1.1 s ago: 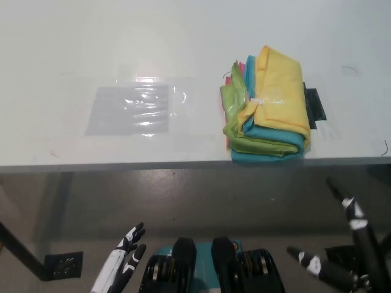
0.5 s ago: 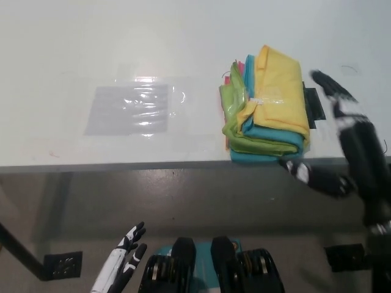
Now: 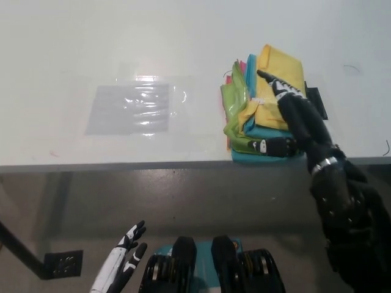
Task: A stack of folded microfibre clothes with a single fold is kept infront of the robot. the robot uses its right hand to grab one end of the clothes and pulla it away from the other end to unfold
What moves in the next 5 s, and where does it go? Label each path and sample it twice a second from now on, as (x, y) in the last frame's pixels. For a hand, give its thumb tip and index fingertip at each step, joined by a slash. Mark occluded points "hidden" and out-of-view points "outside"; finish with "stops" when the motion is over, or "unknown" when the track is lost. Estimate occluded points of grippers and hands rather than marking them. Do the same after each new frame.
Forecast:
stack of colourful microfibre cloths: (268, 107) (268, 107) (269, 106) (279, 101) (279, 105) (272, 109) (273, 112) (283, 116) (296, 118) (296, 118) (300, 119)
left robot hand: (145, 244)/(143, 222) (147, 243)/(144, 220) (148, 242)/(145, 219) (150, 238)/(147, 215) (151, 238)/(148, 214) (153, 238)/(149, 213) (154, 237)/(150, 212) (153, 240)/(149, 215) (150, 246)/(146, 222) (148, 249)/(144, 225) (144, 257)/(140, 233)
right robot hand: (249, 144)/(258, 72) (239, 142)/(250, 79) (257, 117)/(269, 88) (278, 96)/(298, 84) (271, 95)/(304, 69) (259, 102)/(289, 67) (279, 97)/(304, 78) (314, 95)/(339, 97) (341, 100)/(372, 111) (340, 92)/(378, 100) (345, 100)/(381, 102)

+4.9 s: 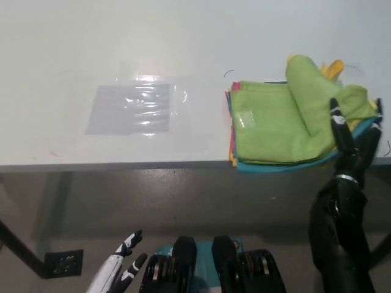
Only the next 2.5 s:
stack of colourful microfibre cloths: (299, 119) (306, 119) (309, 125) stops
left robot hand: (145, 255)/(141, 231) (142, 266)/(138, 243) (139, 274)/(134, 251) (136, 272)/(131, 247) (134, 262)/(133, 234) (138, 253)/(137, 226)
right robot hand: (334, 100)/(379, 99) (389, 100)/(390, 116) outside (362, 214)/(368, 190) (282, 275)/(326, 206) (269, 284)/(299, 220)

